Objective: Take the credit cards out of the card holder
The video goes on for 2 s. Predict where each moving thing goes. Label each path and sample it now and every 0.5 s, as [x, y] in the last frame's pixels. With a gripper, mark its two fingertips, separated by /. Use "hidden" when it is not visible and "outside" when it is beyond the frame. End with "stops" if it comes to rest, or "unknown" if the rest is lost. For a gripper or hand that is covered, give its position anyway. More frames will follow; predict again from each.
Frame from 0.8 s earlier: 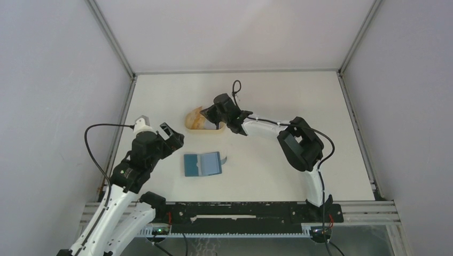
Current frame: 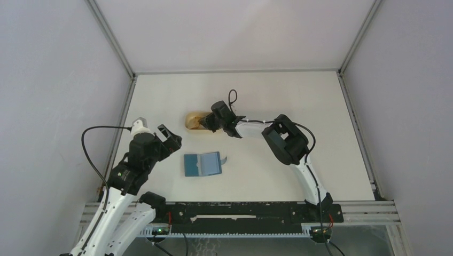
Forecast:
robot's left gripper: [163, 148]/[179, 137] [162, 146]/[179, 136] [162, 138]/[179, 130] [153, 128]/[170, 121] [153, 127]/[170, 121]
robot's right gripper: [200, 120]/[201, 122] [201, 115]/[207, 123] [227, 128]/[240, 129] [259, 123]/[274, 123] [261, 124]/[276, 124]

